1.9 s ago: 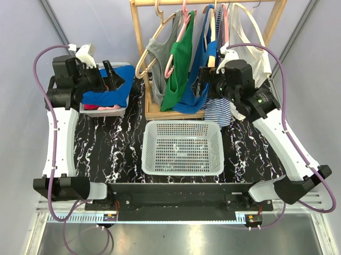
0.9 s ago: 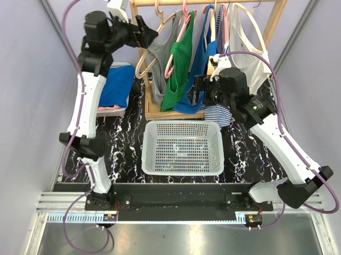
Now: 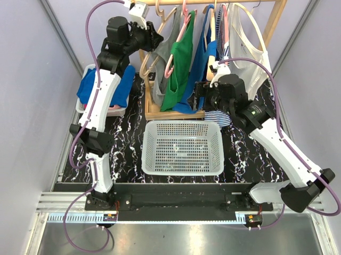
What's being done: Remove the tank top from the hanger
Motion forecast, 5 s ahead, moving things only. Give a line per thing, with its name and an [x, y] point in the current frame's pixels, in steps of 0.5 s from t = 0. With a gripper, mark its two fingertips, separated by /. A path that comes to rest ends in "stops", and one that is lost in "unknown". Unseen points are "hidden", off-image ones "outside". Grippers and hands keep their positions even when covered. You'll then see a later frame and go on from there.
grey tank top: [164, 62] [164, 61] [159, 63] [155, 65] [149, 71] [149, 72] [152, 76] [166, 115] [167, 129] [167, 133] [167, 133]
beige plastic hanger: [159, 40] [158, 38] [149, 42] [139, 46] [126, 45] [115, 37] [106, 30] [144, 72] [154, 91] [155, 98] [154, 99]
robot's left gripper: [157, 36]/[162, 37] [158, 35]/[159, 35] [150, 32]/[150, 32] [134, 42]/[135, 42] [97, 43]/[98, 43] [70, 40]/[72, 41] [95, 42]/[96, 44] [131, 80]/[132, 81] [141, 95]/[141, 96] [143, 101]/[143, 102] [142, 102]/[143, 103]
robot's right gripper: [188, 101]/[204, 99] [191, 103]/[207, 101] [191, 104]/[205, 102] [190, 104]/[205, 102] [190, 97]/[205, 95] [197, 95]/[212, 93] [200, 97]/[215, 96] [208, 97]/[225, 95] [193, 90]/[211, 88] [185, 87]/[200, 83] [188, 85]/[195, 83]

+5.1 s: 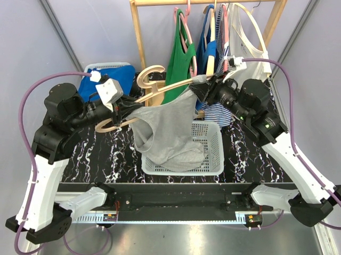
grey tank top: [167, 133] [170, 134] [168, 139] [168, 144] [170, 146] [171, 147] [171, 147] [172, 147] [170, 145] [166, 141] [164, 140]
beige plastic hanger: [154, 99] [154, 104] [152, 111] [154, 117] [156, 121] [159, 122] [162, 122] [161, 118] [161, 118] [153, 113] [151, 112]
robot's left gripper: [142, 102]/[143, 103] [141, 106]/[142, 107] [139, 113]/[139, 114] [142, 119]/[142, 120] [144, 122]/[145, 123] [146, 122]/[146, 123] [148, 118]/[149, 122] [163, 111]/[163, 130] [164, 114]/[164, 115] [156, 108]/[156, 110] [155, 107]/[156, 108]
robot's right gripper: [191, 86]/[196, 84] [217, 86]/[221, 86] [209, 86]/[225, 86] [199, 106]/[216, 88] [183, 118]/[191, 97] [182, 120]/[184, 105] [182, 119]/[182, 119] [180, 117]/[180, 117] [180, 118]/[180, 117] [193, 96]/[207, 85] [186, 113]/[196, 106]

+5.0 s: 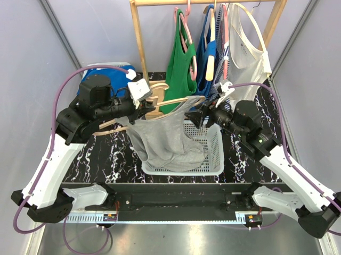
grey tank top: [164, 140] [164, 140] [164, 140] [165, 140] [167, 140] [178, 136] [178, 138] [175, 139] [172, 138] [171, 141] [173, 146]
beige plastic hanger: [151, 112] [150, 112] [150, 112] [150, 112] [151, 113] [154, 116] [157, 118] [156, 110] [155, 100] [159, 95] [169, 92]
robot's left gripper: [155, 107]/[156, 108] [155, 107]/[156, 108] [155, 108]/[156, 109] [156, 107]/[156, 108] [157, 109]/[157, 110] [156, 111]/[157, 112] [158, 116]/[158, 117] [155, 103]/[156, 104] [159, 88]/[159, 89] [160, 89]/[160, 90] [171, 86]/[171, 86]
robot's right gripper: [185, 113]/[195, 107] [179, 109]/[187, 103] [178, 108]/[185, 104] [172, 106]/[178, 104] [189, 103]/[189, 103] [216, 100]/[216, 100] [221, 101]/[221, 101] [207, 114]/[210, 114] [214, 105]/[232, 105] [210, 107]/[226, 106] [191, 129]/[202, 116]

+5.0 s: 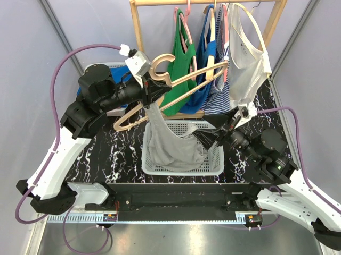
grey tank top: [173, 147] [171, 147] [170, 148] [168, 148] [167, 149] [166, 156] [167, 157] [167, 157] [167, 156] [169, 155] [175, 154]
beige plastic hanger: [170, 92] [173, 86] [176, 81] [178, 77] [181, 74] [179, 63] [152, 71] [129, 83] [129, 77] [133, 64] [139, 52]
robot's left gripper: [171, 86]/[171, 86] [171, 82]/[172, 83] [177, 73]/[178, 73] [179, 73]/[179, 74] [179, 66]/[179, 66] [179, 52]/[180, 53] [148, 55]/[149, 55] [131, 70]/[132, 70] [136, 72]/[137, 73] [137, 48]/[138, 48] [148, 37]/[149, 37]
robot's right gripper: [191, 129]/[202, 116] [181, 114]/[199, 104] [157, 124]/[172, 108] [149, 122]/[162, 107] [139, 129]/[143, 123] [141, 133]/[145, 127] [175, 117]/[186, 110] [149, 148]/[161, 133] [148, 151]/[159, 140] [159, 145]/[160, 144] [181, 142]/[192, 135]

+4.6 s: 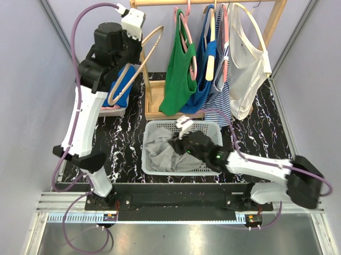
grey tank top: [172, 153] [176, 154] [179, 155] stops
beige plastic hanger: [135, 63] [140, 48] [142, 46] [134, 72] [128, 108] [149, 118] [151, 125] [156, 125] [169, 130] [179, 133] [174, 122]
robot's left gripper: [140, 48]/[141, 48] [148, 30]/[148, 30] [151, 22]/[151, 23] [138, 56]/[139, 56] [133, 101]/[133, 102] [152, 114]/[152, 116] [154, 123]/[154, 124] [155, 116]/[154, 130] [147, 113]/[148, 126] [149, 113]/[149, 120] [148, 121]/[148, 121]
robot's right gripper: [169, 142]/[171, 140] [181, 143]/[196, 135] [185, 143]/[201, 135] [173, 125]/[190, 110] [179, 127]/[191, 102] [166, 135]/[173, 111] [169, 131]/[173, 118] [173, 126]/[173, 126] [186, 131]/[186, 131] [195, 134]/[195, 134] [192, 130]/[199, 116]

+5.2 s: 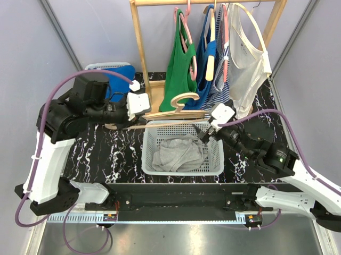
beige plastic hanger: [172, 117] [142, 115] [143, 88] [144, 60] [145, 37] [149, 37] [155, 38] stops
robot's left gripper: [146, 119]/[146, 120] [125, 121]/[125, 122] [125, 91]/[126, 92] [144, 50]/[145, 50] [141, 41]/[142, 41] [144, 46]/[145, 46] [148, 47]/[149, 47] [133, 50]/[153, 57] [97, 41]/[121, 44] [115, 57]/[134, 59] [121, 58]/[139, 59]
robot's right gripper: [193, 124]/[210, 105] [218, 105]/[243, 91] [213, 106]/[237, 92] [201, 111]/[222, 97] [198, 114]/[219, 100] [201, 114]/[221, 100] [202, 115]/[222, 101] [198, 115]/[219, 102] [196, 116]/[216, 102] stops

